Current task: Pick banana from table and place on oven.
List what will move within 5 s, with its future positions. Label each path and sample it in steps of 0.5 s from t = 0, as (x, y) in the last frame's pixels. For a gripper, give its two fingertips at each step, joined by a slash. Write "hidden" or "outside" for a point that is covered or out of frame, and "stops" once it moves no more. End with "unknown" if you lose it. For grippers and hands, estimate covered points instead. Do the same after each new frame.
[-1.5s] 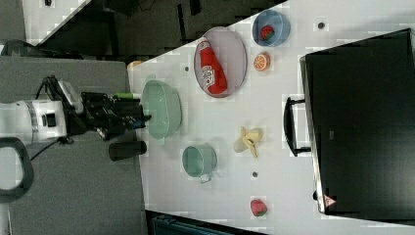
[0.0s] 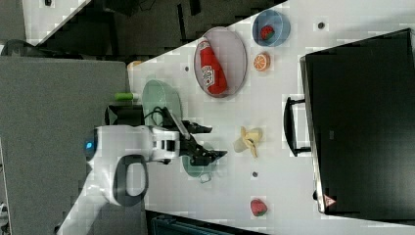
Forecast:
plush peeled banana: (248, 140) (248, 140) (248, 140) (248, 141) (247, 141) (219, 130) (190, 120) (201, 118) (262, 127) (322, 136) (349, 140)
black robot gripper: (212, 130)/(227, 153) (224, 127)/(239, 147) (232, 129)/(245, 145) (236, 134)/(247, 146) (240, 140)/(248, 148) (211, 131)/(221, 140) (182, 122)/(193, 131) (190, 117)/(204, 130) (246, 117)/(264, 137) (302, 116)/(324, 144) (266, 122)/(289, 152)

